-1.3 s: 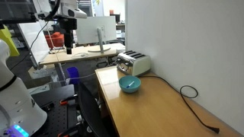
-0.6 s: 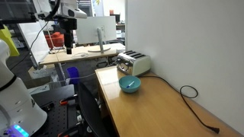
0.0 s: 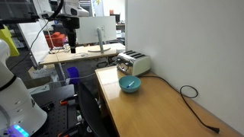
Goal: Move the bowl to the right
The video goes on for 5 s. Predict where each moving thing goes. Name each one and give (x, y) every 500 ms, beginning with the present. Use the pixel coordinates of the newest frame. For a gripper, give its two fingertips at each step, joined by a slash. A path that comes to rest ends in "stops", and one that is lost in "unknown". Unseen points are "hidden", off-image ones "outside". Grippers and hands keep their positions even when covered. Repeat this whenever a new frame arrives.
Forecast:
teal bowl: (130, 84) (130, 84) (130, 84) (130, 84) (130, 84) (130, 84) (130, 84) (129, 84) (129, 82) (134, 87) (137, 95)
gripper: (74, 53)/(75, 47) (92, 54)/(90, 49) (108, 64)/(106, 59) (118, 77)/(118, 71) (123, 85)/(124, 78) (127, 88)/(127, 83) (126, 91)/(127, 85) (126, 91)/(126, 89) (128, 88)/(128, 87) (131, 92)/(131, 91) (131, 103)/(131, 102)

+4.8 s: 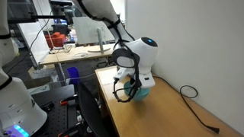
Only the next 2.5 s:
teal bowl: (136, 90) (137, 101) (138, 103) stops
gripper: (132, 97)/(132, 97) (129, 109)/(130, 109) (130, 110)/(131, 109) (128, 112)/(134, 103) (123, 104)/(130, 92) (117, 82)/(121, 73)

